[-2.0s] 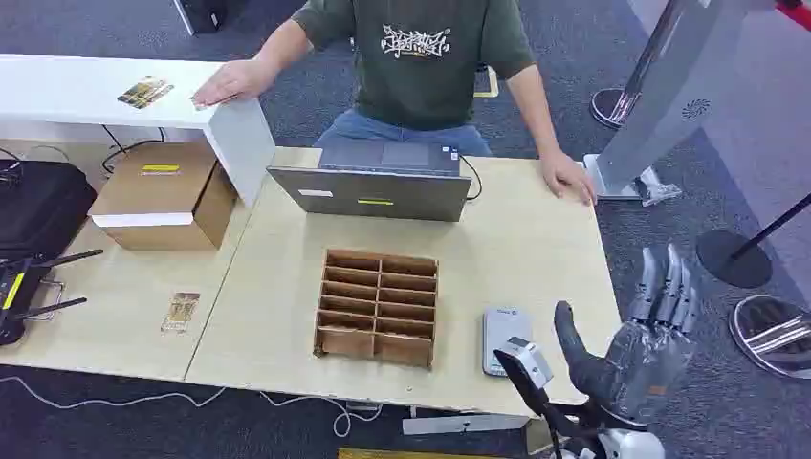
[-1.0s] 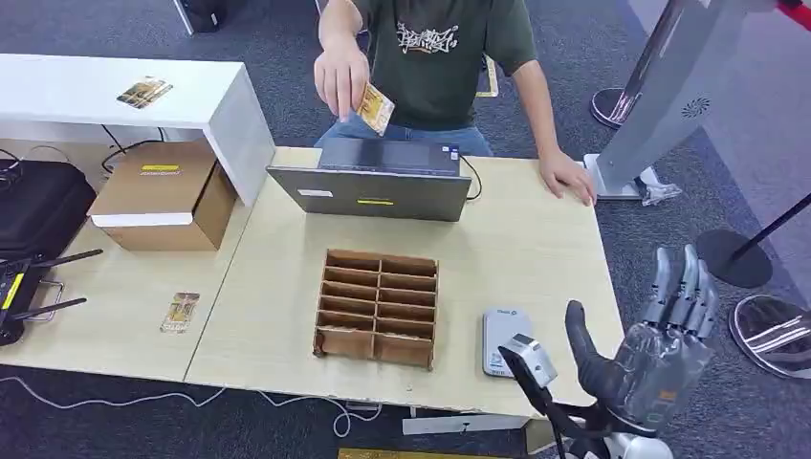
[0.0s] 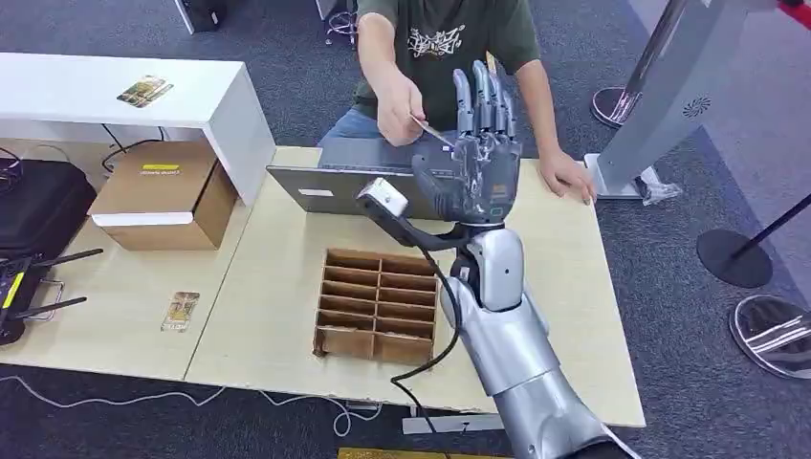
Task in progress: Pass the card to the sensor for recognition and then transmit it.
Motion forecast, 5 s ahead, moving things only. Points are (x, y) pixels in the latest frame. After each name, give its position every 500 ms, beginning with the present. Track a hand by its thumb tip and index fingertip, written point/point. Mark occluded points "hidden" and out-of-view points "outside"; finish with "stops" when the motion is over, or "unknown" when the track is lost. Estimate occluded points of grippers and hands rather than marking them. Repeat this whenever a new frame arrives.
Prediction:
gold card: (431, 131) (387, 139) (384, 148) (386, 147) (392, 136) (402, 131) (403, 131) (413, 132) (454, 126) (494, 119) (534, 149)
human hand on the left: (419, 118)/(413, 131) (375, 123)/(369, 138) (371, 132)/(362, 145) (371, 131)/(364, 144) (373, 121)/(367, 132) (365, 96)/(361, 110) (215, 119)/(186, 123) (256, 95)/(234, 103) (284, 129)/(267, 136) (312, 162)/(300, 169) (311, 163)/(300, 169)
human hand on the right: (560, 194)/(587, 202) (560, 193)/(587, 202) (560, 193)/(587, 202) (560, 193)/(587, 202) (560, 193)/(587, 202) (560, 193)/(587, 202) (560, 193)/(587, 202) (546, 180)/(568, 190) outside outside outside
robot hand: (419, 158)/(457, 72) (387, 162)/(407, 67) (385, 169)/(403, 72) (390, 168)/(402, 80) (400, 149)/(402, 104) (404, 137)/(407, 122) (405, 137)/(408, 122) (428, 137)/(432, 122) (471, 132)/(475, 118) (514, 128)/(518, 114) (555, 158)/(561, 146)

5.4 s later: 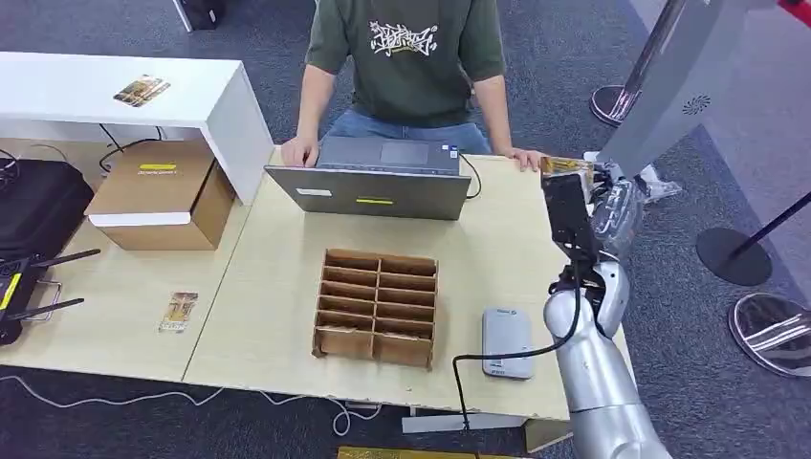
gold card: (565, 172) (566, 204) (571, 231) (601, 272) (629, 307) (629, 320) (582, 304) (545, 302) (533, 330) (536, 340) (554, 354)
human hand on the right: (504, 155)/(523, 170) (504, 155)/(523, 170) (504, 155)/(523, 170) (505, 155)/(524, 170) (501, 157)/(516, 170) (493, 167)/(499, 177) stops
robot hand: (587, 183)/(594, 171) (585, 214)/(593, 203) (589, 240)/(598, 230) (617, 281)/(627, 271) (644, 316)/(654, 306) (645, 328)/(654, 318) (597, 313)/(606, 303) (560, 311)/(569, 301) (549, 335)/(558, 325) (553, 344)/(562, 334) (572, 357)/(579, 344)

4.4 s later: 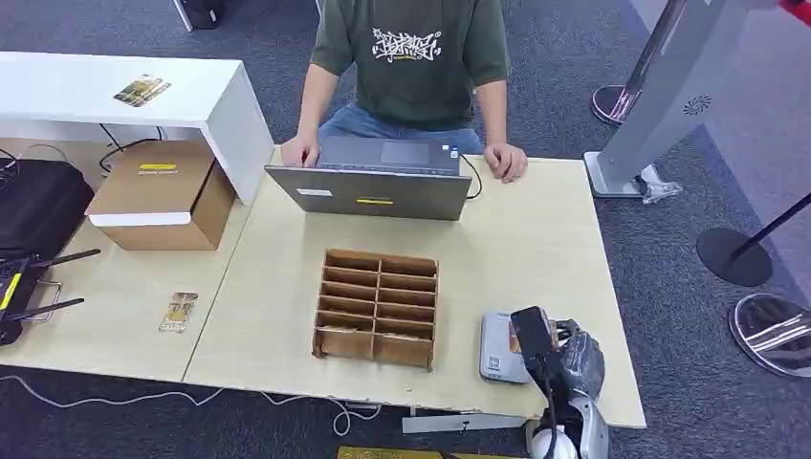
gold card: (532, 336) (554, 355) (555, 350) (569, 326) (582, 301) (580, 274) (576, 186) (493, 120) (436, 93) (421, 87) (383, 80)
human hand on the left: (309, 164)/(300, 169) (308, 165)/(299, 170) (312, 165)/(302, 171) (312, 165)/(302, 171) (312, 165)/(302, 171) (312, 165)/(302, 171) (317, 161)/(308, 169) (392, 101)/(387, 116) (422, 74)/(414, 94) (415, 70)/(415, 91) (373, 63)/(374, 83)
robot hand: (549, 341)/(558, 331) (572, 358)/(579, 345) (573, 353)/(580, 340) (582, 330)/(592, 319) (592, 307)/(604, 298) (588, 279)/(598, 270) (583, 192)/(592, 182) (498, 127)/(503, 111) (437, 100)/(437, 84) (422, 96)/(422, 79) (419, 112)/(416, 55)

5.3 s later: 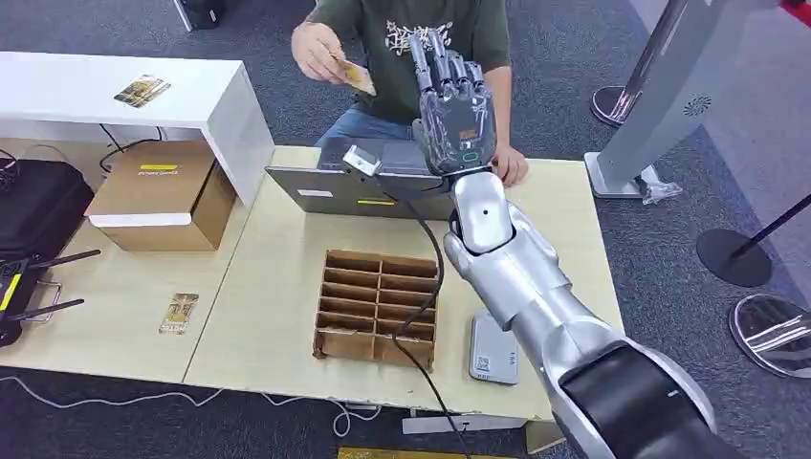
gold card: (355, 76) (205, 77) stops
human hand on the left: (342, 58)/(343, 77) (210, 65)/(190, 68) (290, 146)/(278, 153) (308, 164)/(297, 171) (310, 165)/(298, 172) stops
robot hand: (418, 123)/(413, 38) (418, 128)/(414, 38) (440, 138)/(450, 51) (468, 181)/(492, 102) (498, 233)/(534, 164) (519, 278)/(566, 215) (528, 312)/(582, 252) (528, 331)/(587, 272) (505, 347)/(558, 284) (468, 363)/(501, 291) (447, 369)/(466, 295)

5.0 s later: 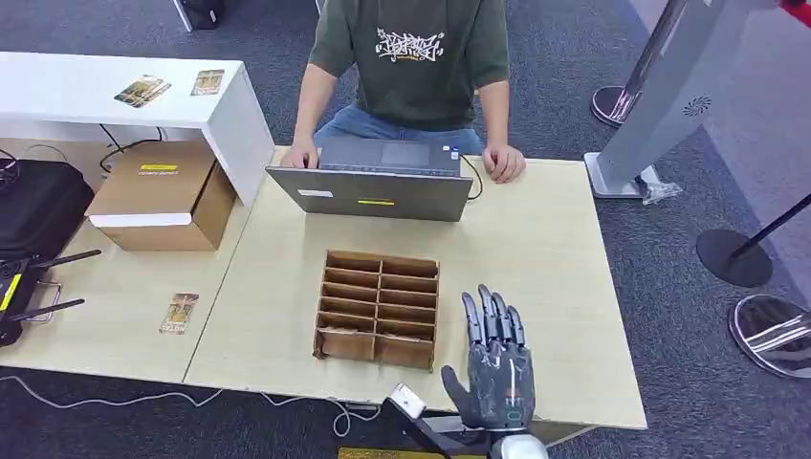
robot hand: (447, 369)/(466, 295) (426, 379)/(430, 308) (416, 393)/(411, 323) (403, 387)/(393, 318) (387, 366)/(375, 293) (385, 359)/(376, 284) (384, 351)/(377, 276) (384, 348)/(379, 273) (386, 351)/(381, 277) (389, 354)/(385, 280) (399, 354)/(398, 280)

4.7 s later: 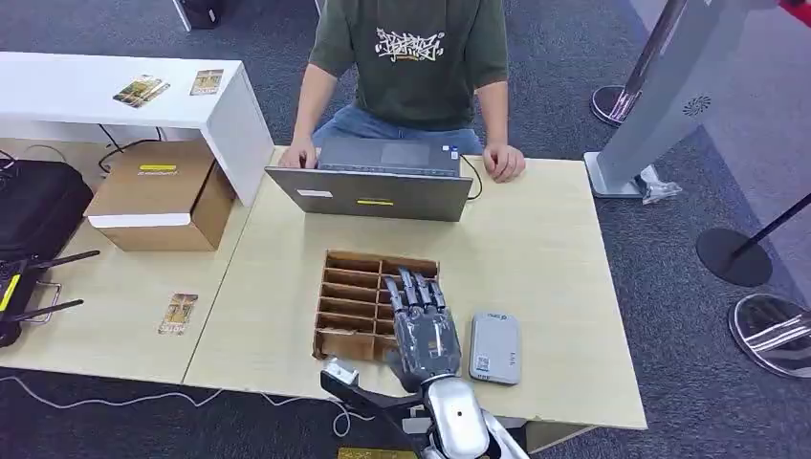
gold card: (403, 341) (403, 341) (403, 341) (403, 341) (403, 341) (403, 341) (404, 338) (408, 329) stops
robot hand: (392, 355)/(388, 280) (404, 354)/(405, 280) (413, 351)/(419, 279) (413, 352)/(419, 279) (413, 353)/(418, 280) (411, 356)/(416, 282) (410, 352)/(414, 289) (413, 339)/(414, 303) (414, 333)/(414, 310) stops

